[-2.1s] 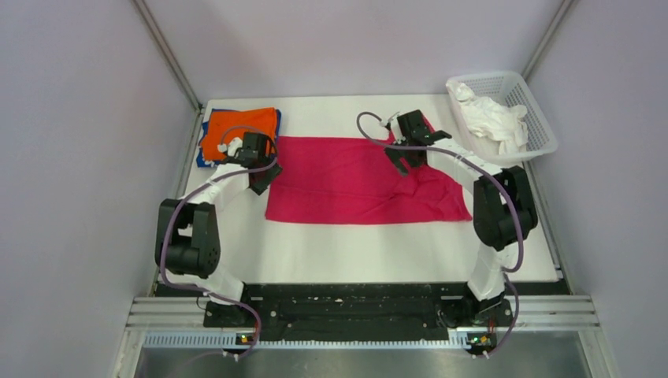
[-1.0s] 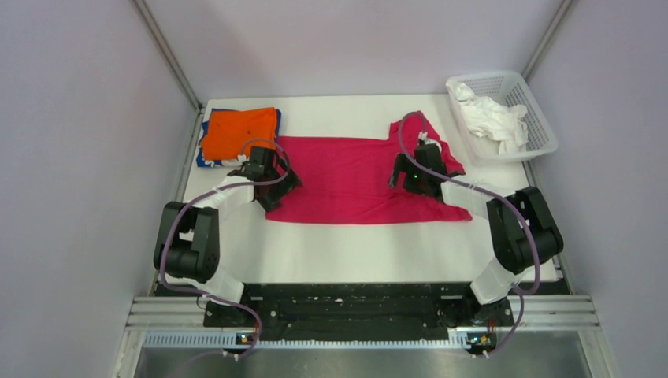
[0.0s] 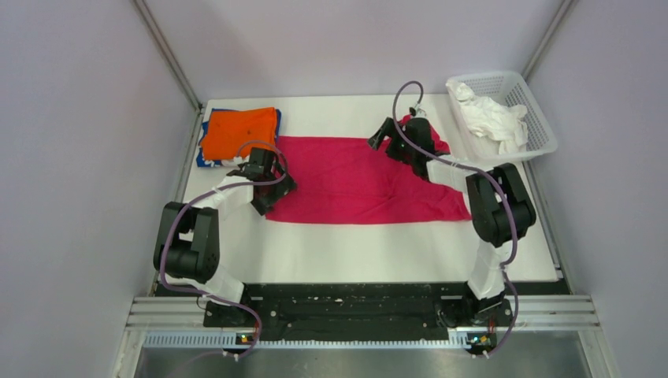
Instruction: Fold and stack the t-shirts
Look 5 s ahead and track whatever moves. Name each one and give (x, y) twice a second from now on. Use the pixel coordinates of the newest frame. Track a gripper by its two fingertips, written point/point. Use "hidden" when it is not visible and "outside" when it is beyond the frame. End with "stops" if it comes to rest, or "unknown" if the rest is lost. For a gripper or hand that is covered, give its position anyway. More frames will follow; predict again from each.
crimson t-shirt: (368, 178) (368, 178) (370, 187) (371, 205) (371, 216) stops
robot's left gripper: (273, 208)/(294, 190) (279, 202)/(299, 184) (280, 209)/(299, 190) (278, 241)/(297, 221) (273, 249)/(292, 228) (264, 209)/(287, 190) (259, 178)/(273, 168) (265, 179)/(273, 172) (273, 178)/(273, 178) (274, 173)/(274, 173) (280, 178)/(280, 178)
robot's right gripper: (369, 142)/(390, 151) (391, 173)/(417, 179) (396, 186)/(422, 196) (399, 213)/(426, 222) (402, 217)/(428, 226) (407, 179)/(435, 190) (410, 176)/(438, 184) (411, 177)/(438, 186) (411, 175)/(439, 183) (401, 138)/(425, 143) (403, 143)/(420, 144)

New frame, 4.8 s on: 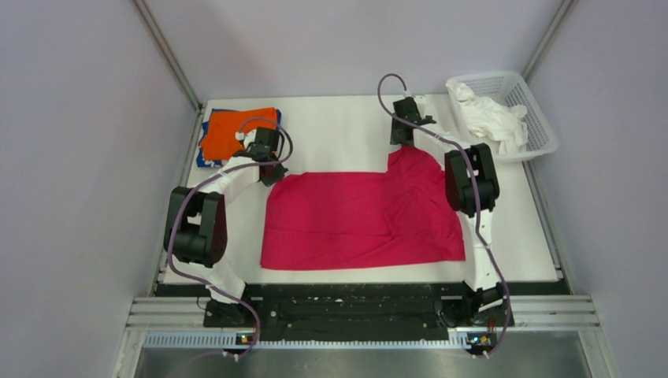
crimson t-shirt: (368, 216) (368, 216) (368, 217) (368, 222) (368, 231) (367, 233) (367, 232) (367, 232) (361, 220) (360, 196) (359, 181)
robot's left gripper: (278, 178)/(278, 178) (280, 179)/(280, 179) (280, 182)/(280, 182) (277, 191)/(277, 191) (270, 205)/(270, 205) (266, 226)/(269, 224) (254, 221)/(277, 202) (280, 230)/(303, 215) (285, 236)/(307, 221) (319, 241)/(341, 226) (341, 245)/(365, 232)
robot's right gripper: (401, 141)/(421, 142) (413, 148)/(417, 148) (425, 152)/(425, 152) (433, 169)/(433, 169) (443, 200)/(443, 200) (439, 231)/(450, 234) (429, 213)/(458, 224) (418, 231)/(446, 242) (415, 193)/(439, 208) (376, 136)/(398, 146) (360, 111)/(381, 119)

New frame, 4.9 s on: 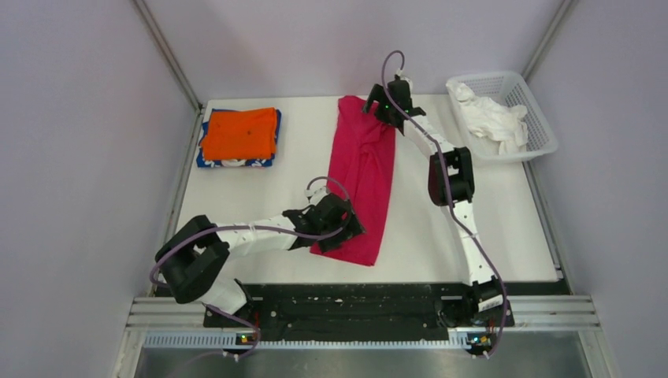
crimson t-shirt: (359, 181) (359, 181) (359, 181) (359, 181) (360, 180) (360, 181) (357, 189) (356, 185) (357, 167) (358, 160) (358, 159)
robot's left gripper: (340, 244)/(364, 231) (340, 236)/(366, 226) (303, 231)/(328, 221) (305, 250)/(325, 246) (315, 244)/(329, 242) (319, 241)/(319, 241) (313, 252)/(313, 252) (317, 241)/(317, 241) (326, 184)/(326, 184) (330, 160)/(330, 160) (332, 156)/(332, 156)
robot's right gripper: (361, 111)/(382, 119) (360, 108)/(383, 112) (378, 109)/(406, 112) (367, 223)/(390, 221) (362, 262)/(376, 260) (370, 258)/(370, 258) (374, 270)/(374, 270) (370, 257)/(370, 257) (384, 198)/(384, 198) (386, 175)/(386, 175) (385, 171)/(385, 171)

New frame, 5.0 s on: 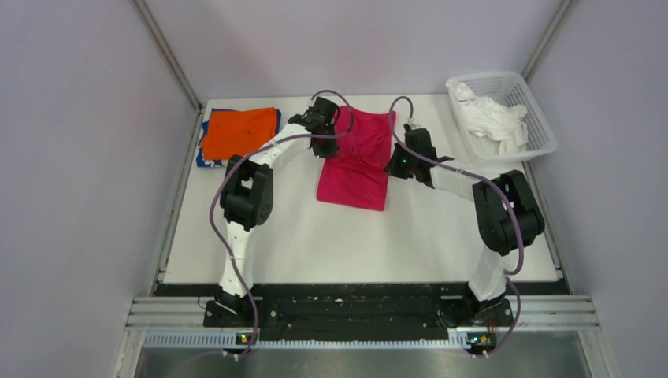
crimson t-shirt: (358, 159) (358, 158) (358, 157) (359, 156) (359, 156) (359, 156) (360, 156) (358, 158) (356, 160) (352, 179) (344, 207)
robot's left gripper: (332, 156)/(332, 156) (312, 150)/(336, 142) (292, 183)/(318, 174) (285, 192)/(311, 181) (302, 191)/(323, 182) (317, 192)/(322, 189) (322, 195)/(322, 195) (322, 199)/(322, 199) (321, 200)/(321, 200) (314, 215)/(314, 215) (301, 220)/(301, 220)
robot's right gripper: (385, 170)/(385, 170) (379, 154)/(401, 160) (336, 176)/(357, 172) (330, 153)/(352, 151) (355, 144)/(377, 145) (379, 178)/(404, 182) (380, 193)/(397, 198) (377, 203)/(387, 205) (377, 206)/(383, 208) (379, 222)/(379, 222) (374, 236)/(374, 236)

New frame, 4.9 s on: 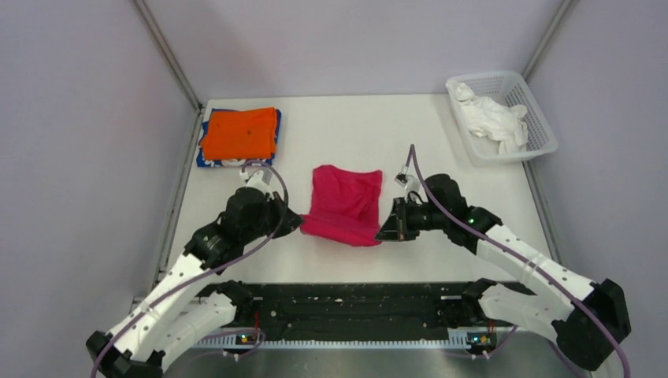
robot's left gripper: (303, 219)/(303, 219) (294, 207)/(294, 207) (299, 179)/(299, 179) (308, 168)/(308, 168) (314, 167)/(318, 165) (311, 168)/(335, 158) (324, 175)/(345, 165) (322, 177)/(343, 165) (312, 166)/(335, 155) (324, 217)/(346, 208) (320, 216)/(342, 207)
robot's right gripper: (375, 237)/(375, 237) (376, 210)/(376, 210) (374, 193)/(374, 193) (377, 181)/(377, 181) (380, 179)/(385, 181) (372, 164)/(390, 170) (349, 177)/(364, 184) (355, 168)/(369, 180) (367, 147)/(385, 156) (350, 205)/(366, 211) (359, 212)/(376, 220)

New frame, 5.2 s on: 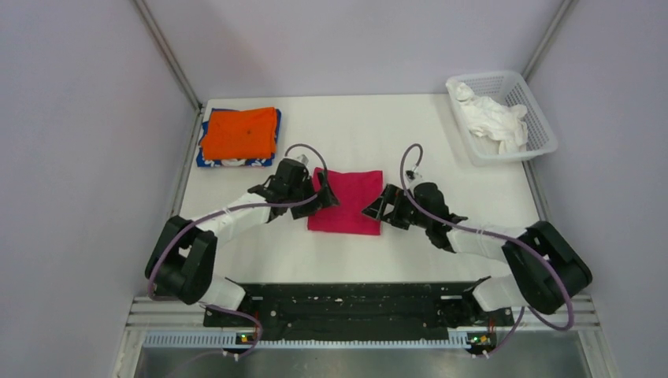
crimson t-shirt: (347, 203) (347, 203) (350, 204) (343, 189) (308, 150) (271, 116) (267, 120) (257, 128) (250, 130) stops
robot's left gripper: (315, 212)/(338, 203) (304, 203)/(328, 194) (323, 201)/(334, 198) (321, 187)/(321, 187) (292, 132)/(292, 132) (260, 94)/(261, 94) (252, 101)/(252, 101) (233, 111)/(233, 111) (218, 124)/(226, 123) (204, 116)/(231, 108) (236, 92)/(263, 83)
robot's right gripper: (362, 211)/(381, 217) (395, 191)/(417, 199) (400, 198)/(424, 206) (402, 196)/(426, 205) (405, 196)/(429, 205) (405, 197)/(429, 207) (407, 197)/(432, 207) (409, 199)/(434, 210) (414, 201)/(441, 212) (415, 202)/(442, 213) (418, 194)/(445, 205)

